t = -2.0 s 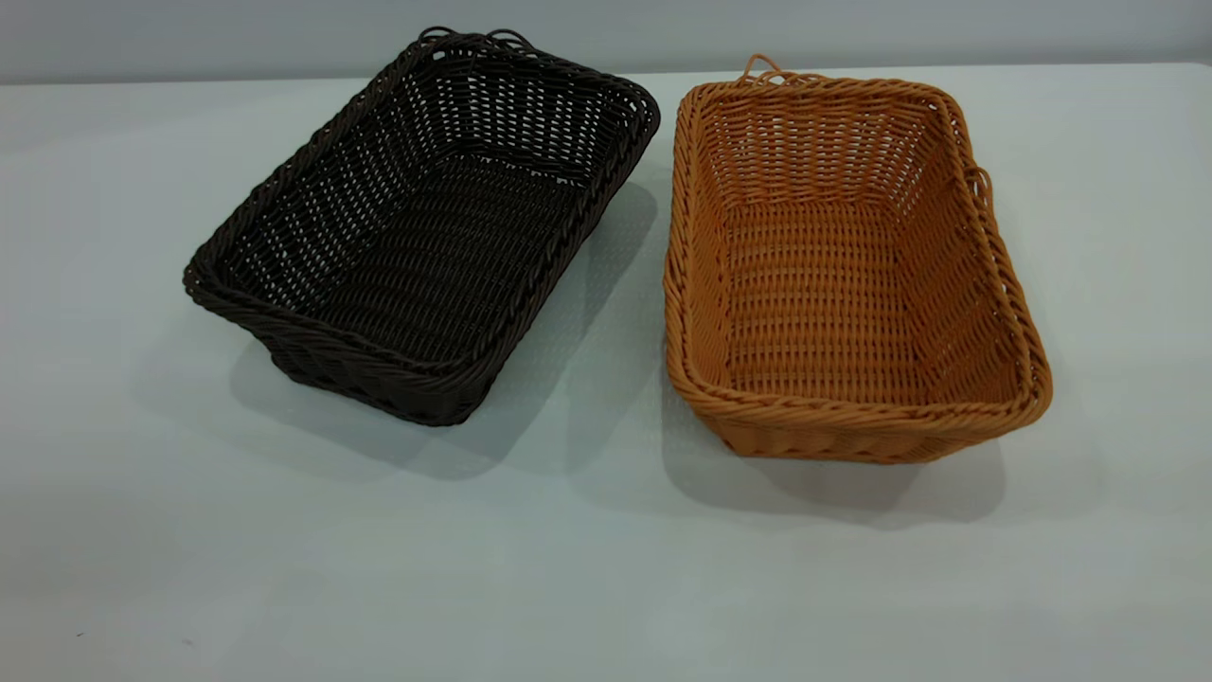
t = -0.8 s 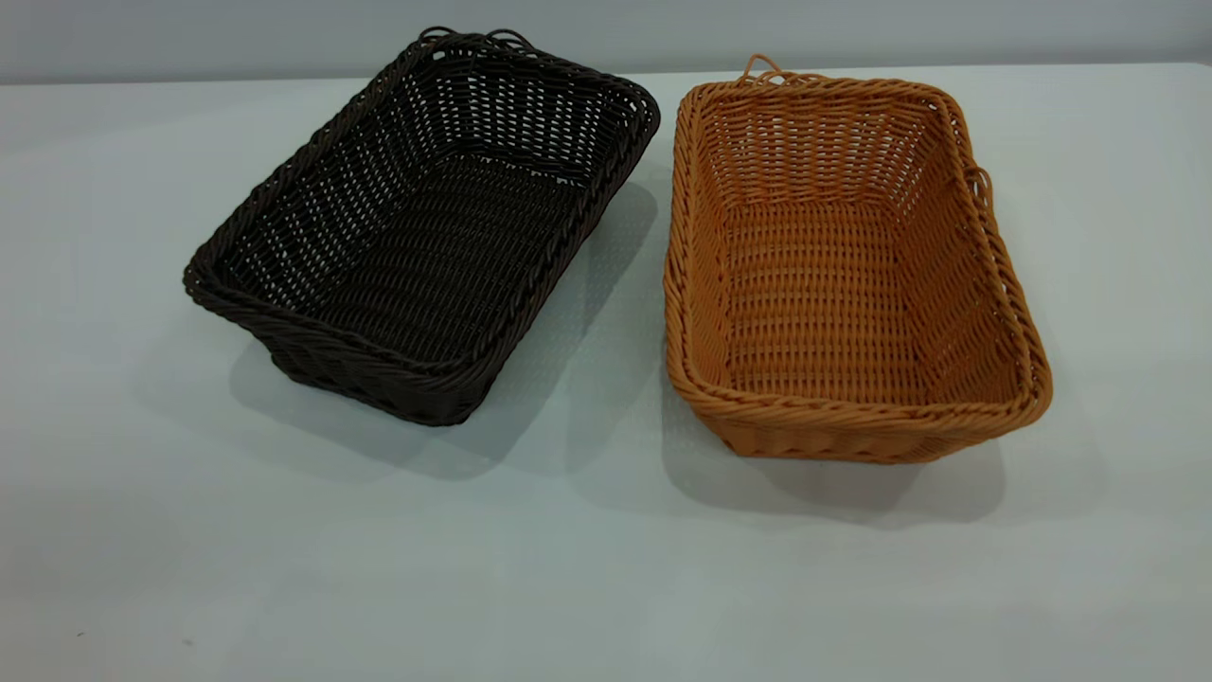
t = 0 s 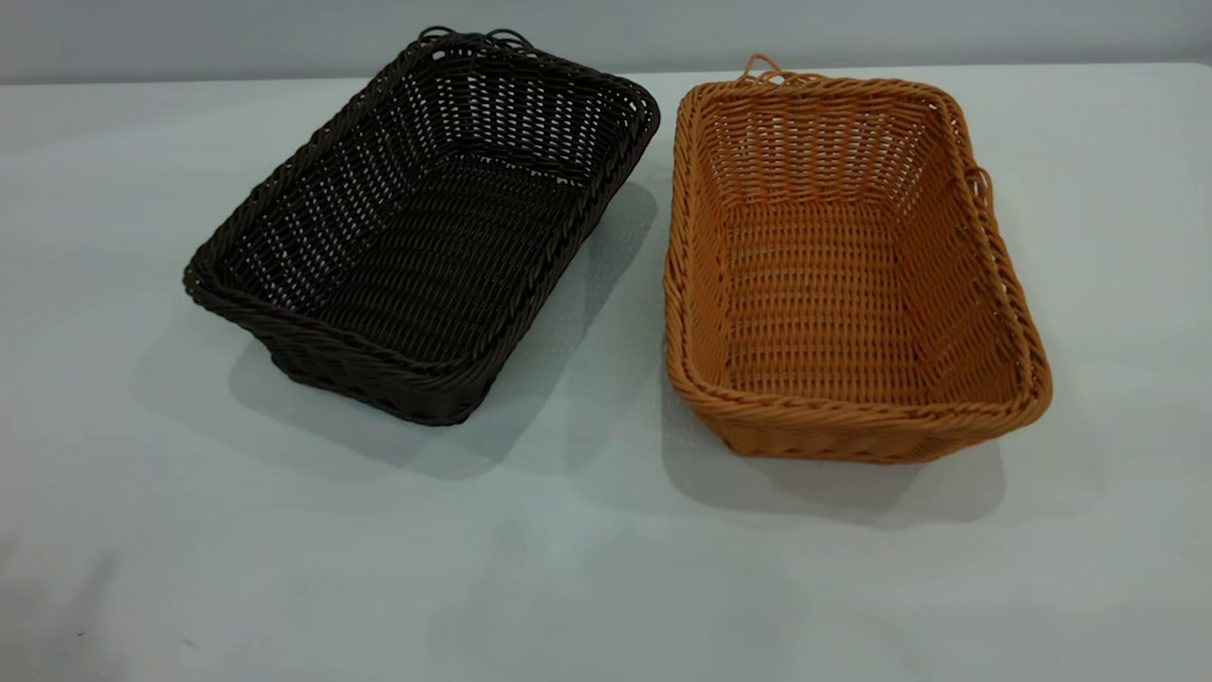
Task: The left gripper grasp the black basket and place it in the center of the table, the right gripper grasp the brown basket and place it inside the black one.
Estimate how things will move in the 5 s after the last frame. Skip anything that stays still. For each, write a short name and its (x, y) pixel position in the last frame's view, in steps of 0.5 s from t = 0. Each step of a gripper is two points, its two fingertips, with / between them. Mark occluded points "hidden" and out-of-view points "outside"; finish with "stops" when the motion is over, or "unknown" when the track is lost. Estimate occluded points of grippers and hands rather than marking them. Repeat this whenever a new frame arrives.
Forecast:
black wicker basket: (426, 231) (426, 231) (428, 225) (432, 215) (436, 205) (421, 77) (420, 74) (452, 149) (484, 225) (516, 300) (526, 304)
brown wicker basket: (848, 269) (848, 269) (848, 269) (848, 269) (848, 269) (848, 269) (848, 269) (893, 188) (938, 107) (983, 26) (975, 13)
robot's left gripper: outside outside (201, 61)/(265, 73) (333, 150)/(385, 163) (368, 120)/(376, 123) outside outside outside (388, 4)/(391, 12) (571, 167)/(570, 177) (579, 106)/(576, 169)
robot's right gripper: outside outside outside outside (1125, 230)/outside (892, 377)/(977, 473) (826, 393)/(878, 470) (915, 336)/(920, 345) (1126, 90)/(1130, 99) (1137, 74)/(1142, 83) (1142, 62)/(1147, 71)

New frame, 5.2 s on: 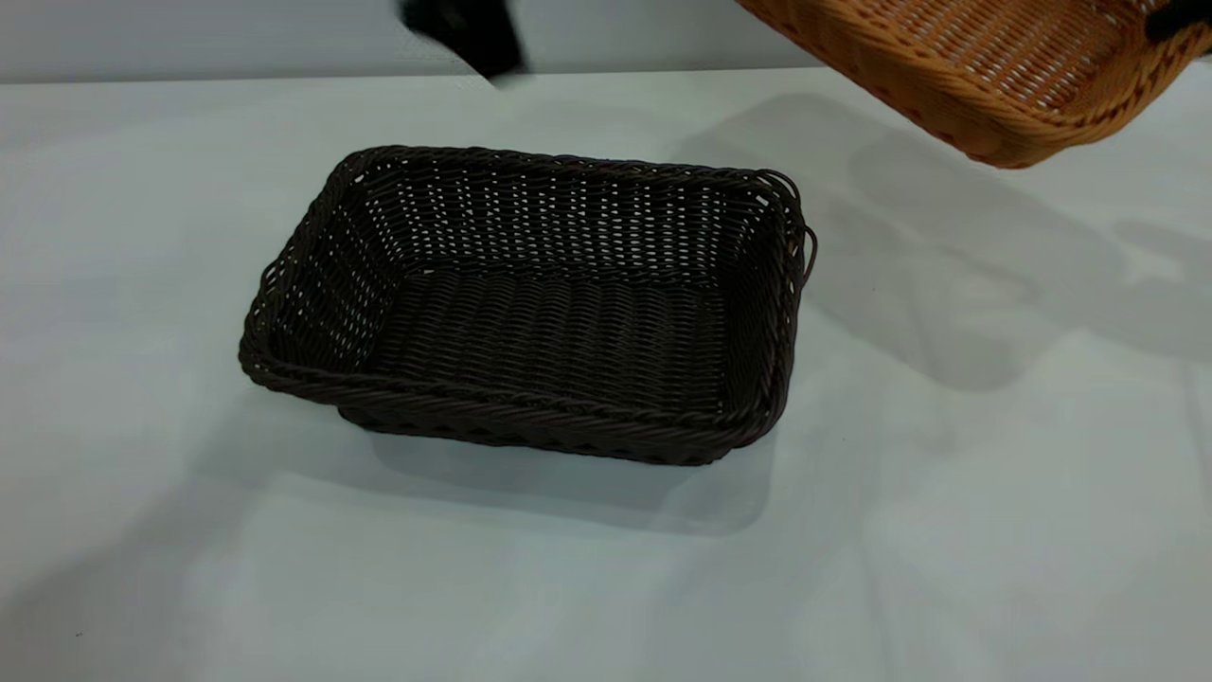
brown wicker basket: (970, 8) (639, 141) (541, 233) (543, 245) (536, 220) stops
robot's left gripper: (486, 0)/(503, 60) outside outside outside outside outside stops
robot's right gripper: (1149, 33)/(1154, 43) (905, 120)/(914, 127) (789, 234)/(798, 240) (752, 239)/(793, 263) (717, 34)/(786, 74) outside outside stops

